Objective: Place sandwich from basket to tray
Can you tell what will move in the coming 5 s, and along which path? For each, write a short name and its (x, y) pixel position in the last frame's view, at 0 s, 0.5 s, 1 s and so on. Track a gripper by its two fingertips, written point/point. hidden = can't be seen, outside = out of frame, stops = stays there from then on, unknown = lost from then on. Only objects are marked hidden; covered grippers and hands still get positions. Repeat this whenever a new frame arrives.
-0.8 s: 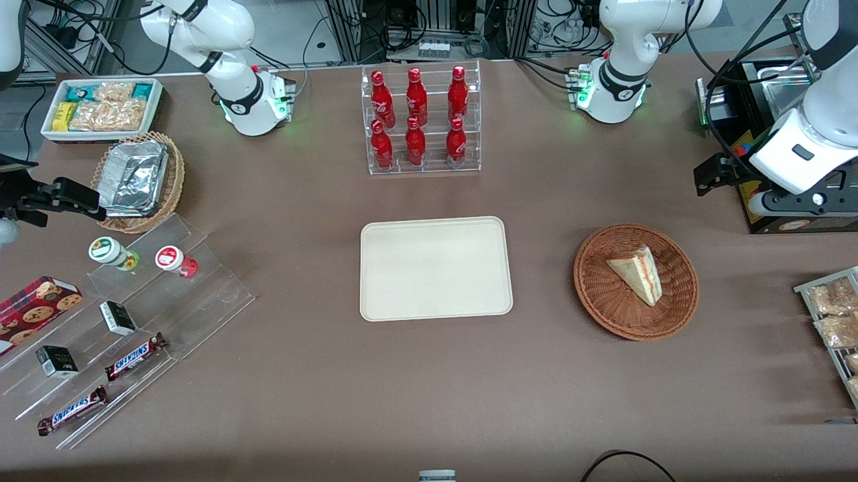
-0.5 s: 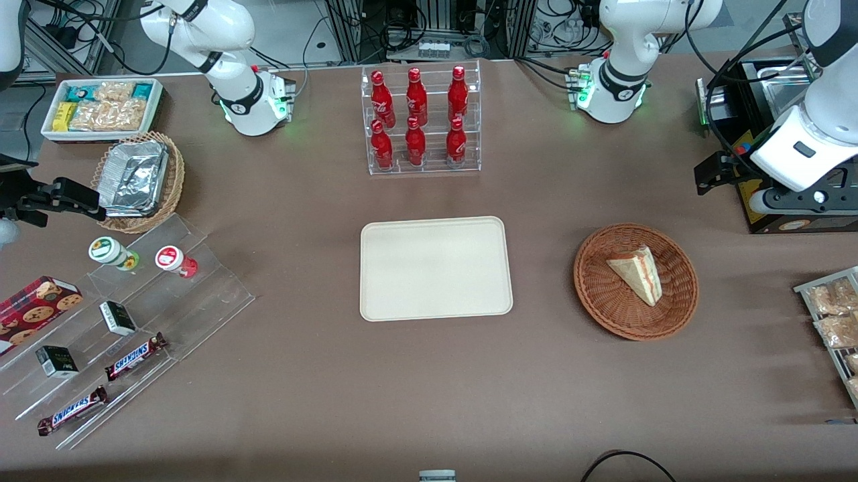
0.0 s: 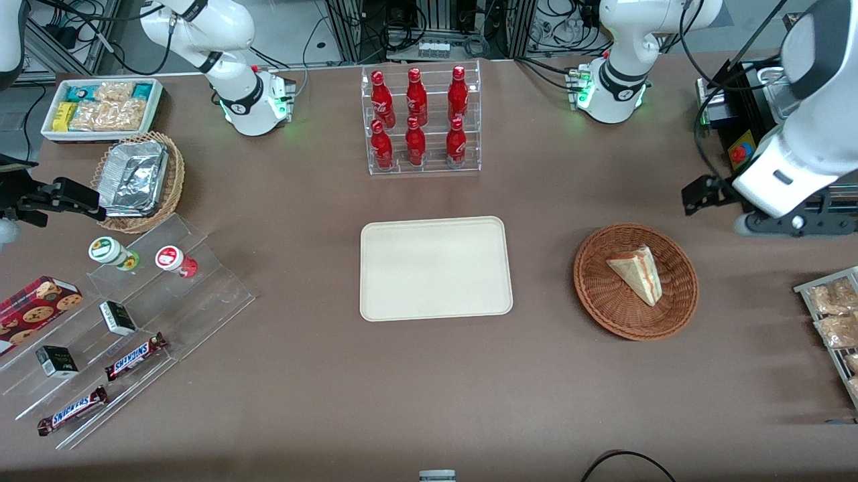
triangular sandwich: (638, 273) (638, 273) (638, 273) (638, 274) (638, 276) (638, 277) (639, 275) (647, 267) (605, 273) (524, 278) (459, 275)
gripper: (689, 211)/(744, 212) (663, 243)/(711, 241) (648, 260)/(688, 250) (638, 273)/(670, 254) (628, 271)/(658, 252) (623, 272)/(653, 254) (630, 268)/(648, 257) (643, 257)/(652, 251) (613, 261)/(620, 258) (519, 253)/(526, 253) (453, 252)/(459, 252)

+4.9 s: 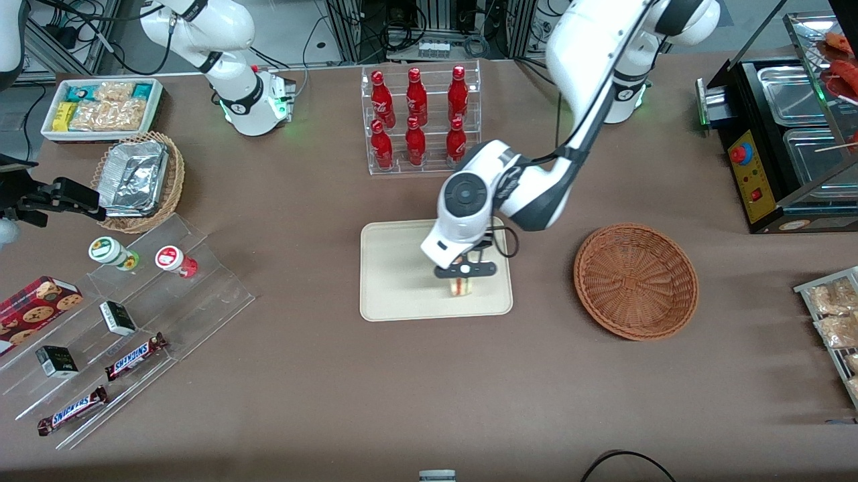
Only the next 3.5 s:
triangular sandwich: (460, 276) (448, 273) (440, 270) stops
gripper: (458, 252)/(464, 252) (438, 256)/(444, 255) (434, 257)/(450, 256) (420, 256)/(457, 252) (430, 242)/(472, 236) (501, 266)/(546, 256) (594, 242)/(644, 235) (651, 205)/(701, 199)

